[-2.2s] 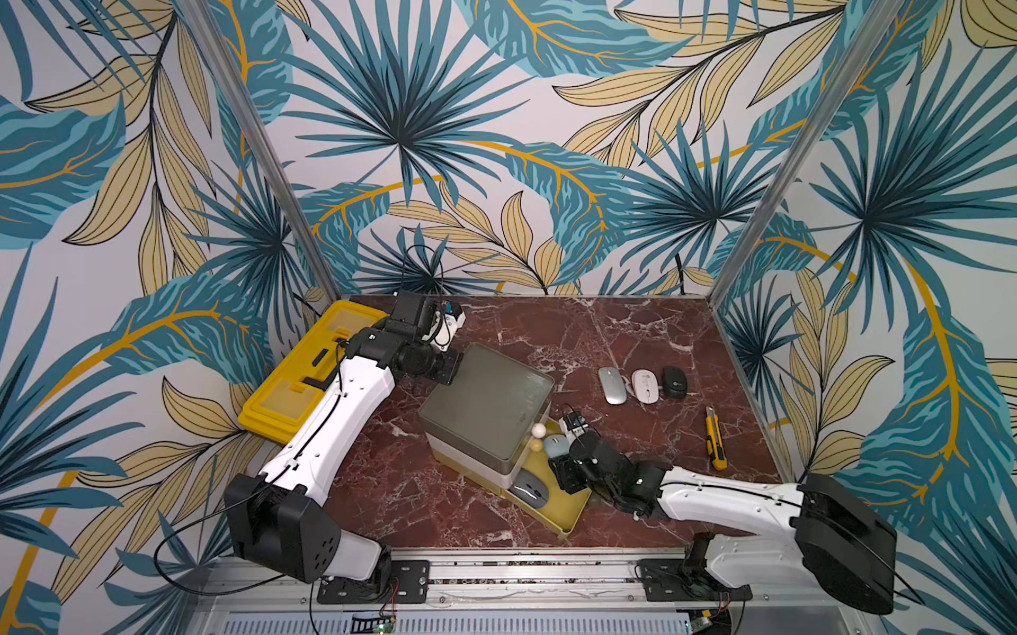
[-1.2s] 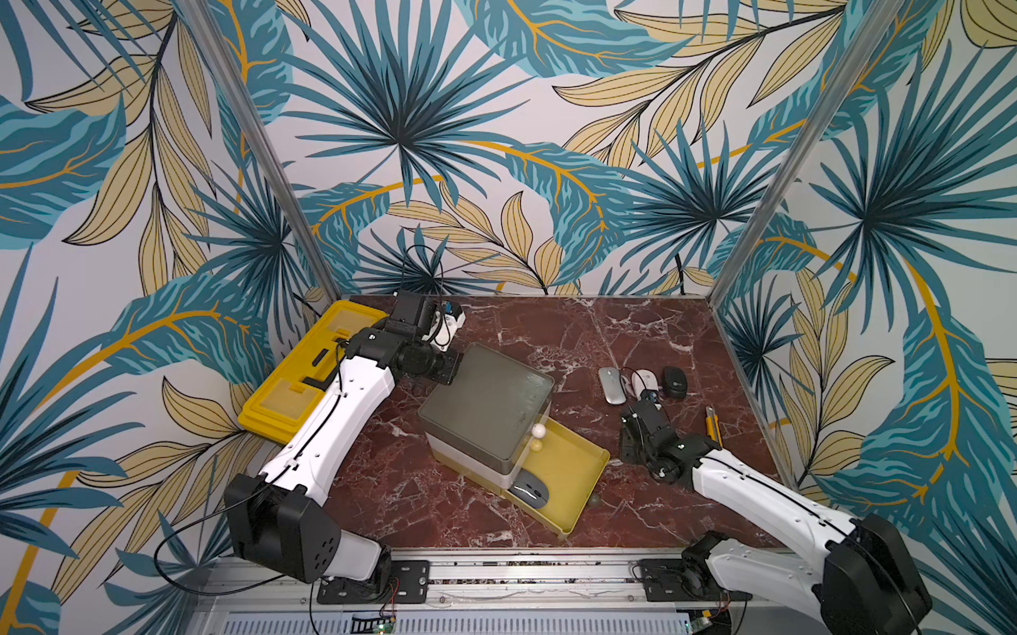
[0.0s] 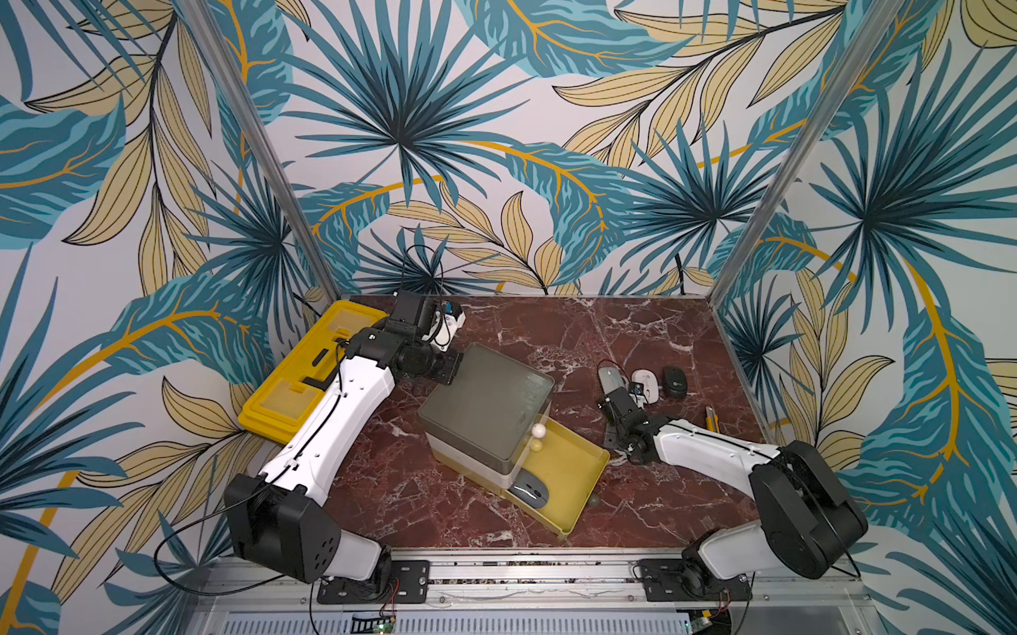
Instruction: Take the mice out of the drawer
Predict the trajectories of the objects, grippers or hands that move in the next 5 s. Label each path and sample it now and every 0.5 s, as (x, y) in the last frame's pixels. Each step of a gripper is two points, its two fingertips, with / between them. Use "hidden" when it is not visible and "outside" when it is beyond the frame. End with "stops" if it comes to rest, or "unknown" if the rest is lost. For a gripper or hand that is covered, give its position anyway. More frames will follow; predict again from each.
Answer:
left gripper: (451, 383)/(461, 357) (451, 383)/(461, 357) (451, 383)/(461, 357) (451, 383)/(461, 357) (450, 382)/(459, 356) (449, 381)/(458, 355) (449, 382)/(459, 355) (451, 382)/(460, 357) (450, 381)/(460, 356) (453, 382)/(466, 355) (488, 415)/(509, 393)
right gripper: (607, 441)/(637, 438) (596, 445)/(618, 433) (570, 464)/(588, 450) (536, 491)/(553, 478) (526, 488)/(544, 474) (516, 485)/(534, 470) (514, 485)/(532, 469) (517, 486)/(535, 470) (549, 486)/(567, 471) (602, 479)/(620, 463) (619, 475)/(636, 456)

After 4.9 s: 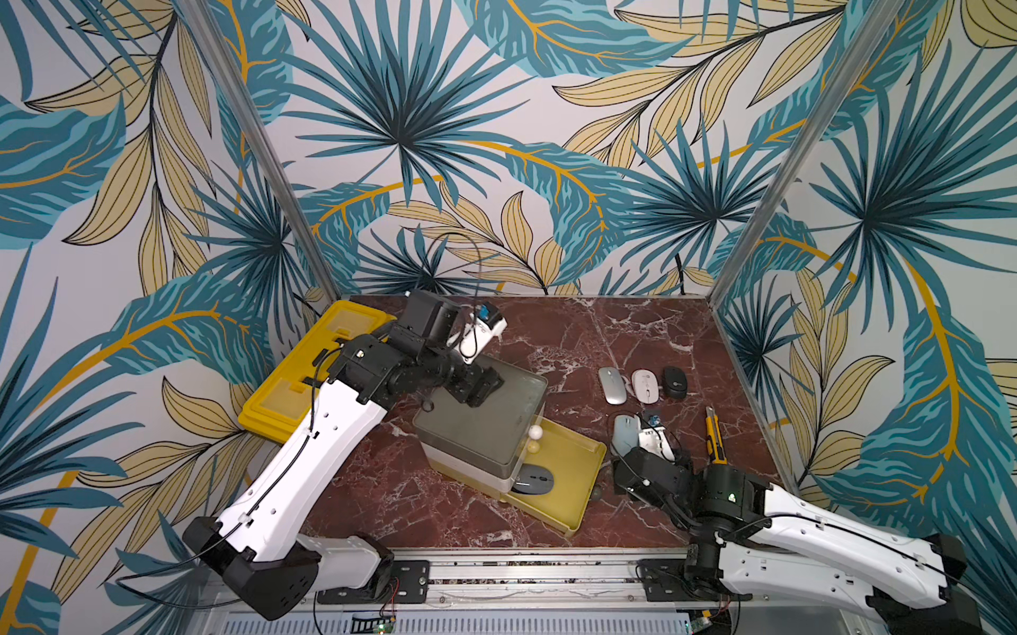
dark grey mouse: (532, 479) hidden hidden hidden hidden hidden (551, 481) (555, 474) stops
left gripper: (480, 403)/(501, 379) (523, 463)/(543, 445) (548, 500)/(571, 486) (546, 503)/(571, 490) (535, 506)/(559, 496) (536, 505)/(560, 495) (553, 501)/(578, 487) (549, 478)/(572, 460) (491, 401)/(510, 374) (451, 387)/(460, 360) (454, 388)/(461, 361)
right gripper: (615, 478)/(632, 460) (636, 463)/(650, 441) (655, 451)/(667, 425) (668, 446)/(680, 419) (670, 444)/(681, 418) (667, 443)/(678, 418) (663, 443)/(676, 418) (655, 444)/(667, 420) (629, 450)/(634, 428) (583, 479)/(576, 456) (564, 492)/(548, 469)

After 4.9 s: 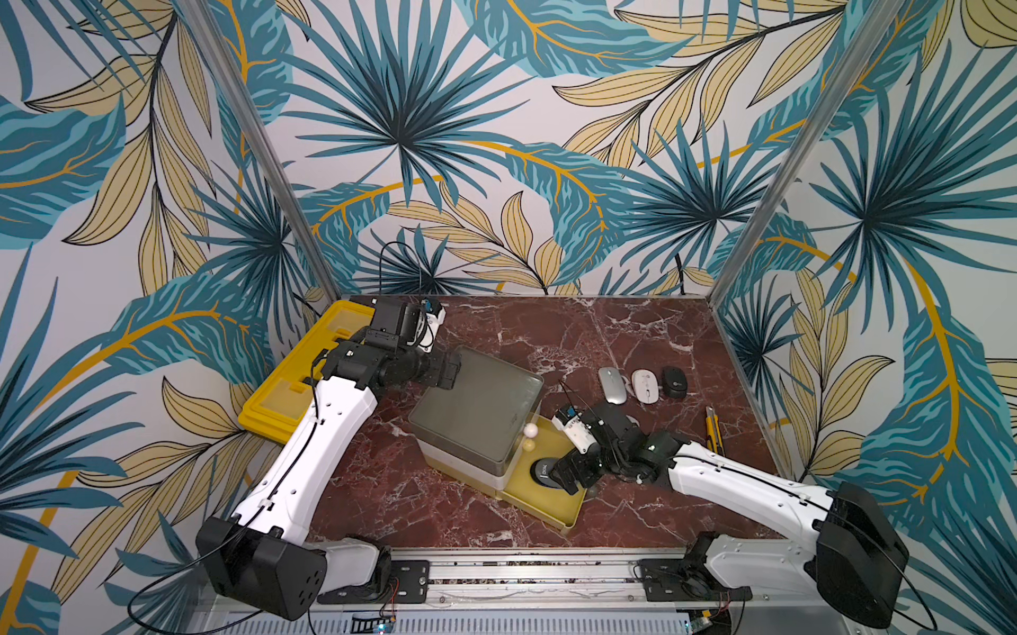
dark grey mouse: (555, 473) (555, 473) (556, 473) (562, 475) (564, 473) (569, 463) (625, 444) (668, 437) (666, 440) (657, 434) (656, 433)
right gripper: (566, 491)/(550, 468) (558, 497)/(540, 471) (555, 492)/(540, 462) (550, 488)/(557, 459) (551, 481)/(567, 460) (556, 471)/(573, 451) (612, 447)/(634, 438) (654, 435)/(680, 433) (652, 433)/(679, 434) (644, 418)/(672, 421) (636, 424)/(657, 421)

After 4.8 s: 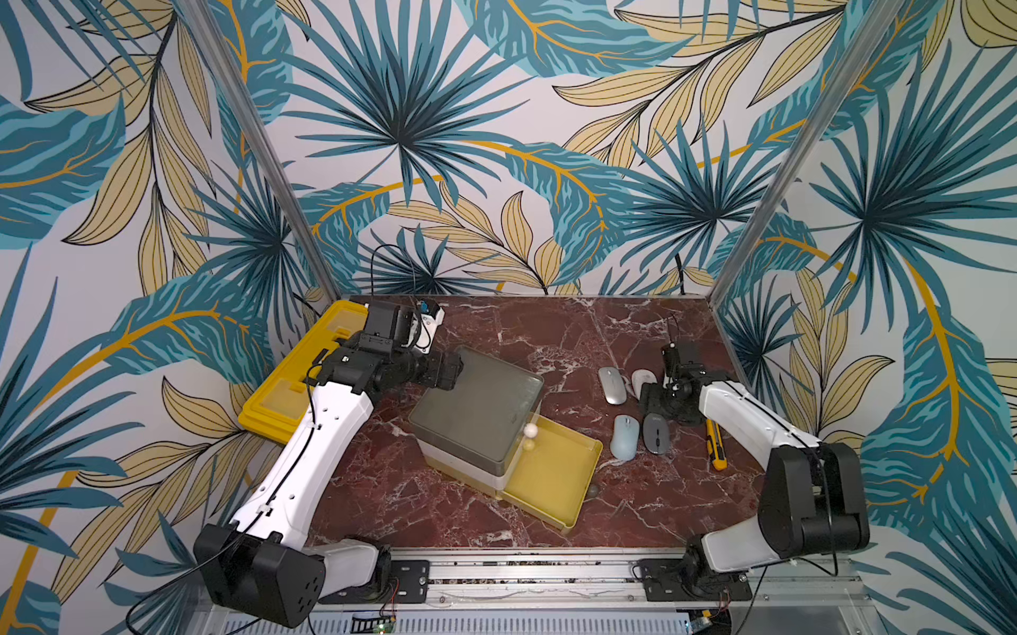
grey-topped drawer cabinet: (477, 419) (477, 419) (477, 419) (470, 418) (452, 413) (457, 418) (464, 424) stops
yellow drawer: (540, 468) (540, 468) (539, 468) (530, 462) (510, 450) (497, 451) (499, 456) (501, 457) (501, 457) (479, 450) (471, 448)
right gripper: (644, 406)/(671, 411) (625, 450)/(636, 436) (604, 486)/(605, 459) (579, 493)/(580, 467) (558, 479)/(559, 453) (543, 469)/(545, 442) (536, 463)/(537, 437) (564, 475)/(566, 450) (565, 485)/(567, 463) (541, 478)/(542, 456) (543, 470)/(543, 446)

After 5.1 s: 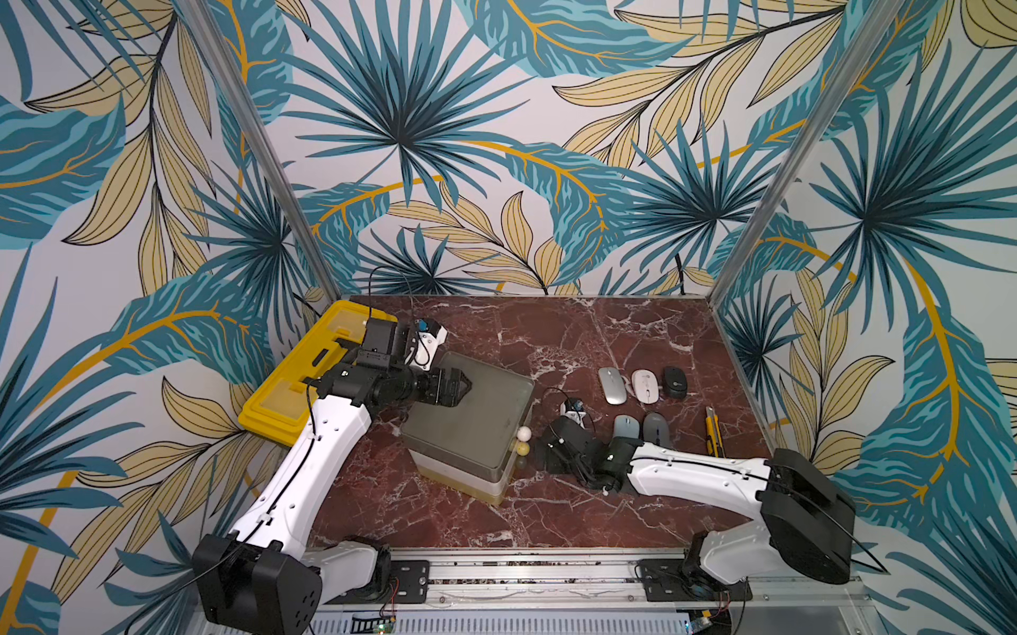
grey-topped drawer cabinet: (467, 427) (497, 435) (516, 441) stops
yellow drawer: (470, 448) (497, 456) (516, 462) stops
left gripper: (458, 403)/(470, 378) (486, 403)/(499, 378) (485, 399)/(497, 375) (411, 387)/(414, 367) (421, 405)/(422, 388) stops
right gripper: (545, 468)/(545, 444) (592, 436)/(599, 415) (631, 423)/(638, 400) (654, 405)/(660, 378) (663, 397)/(670, 372) (656, 400)/(665, 375) (647, 401)/(658, 377) stops

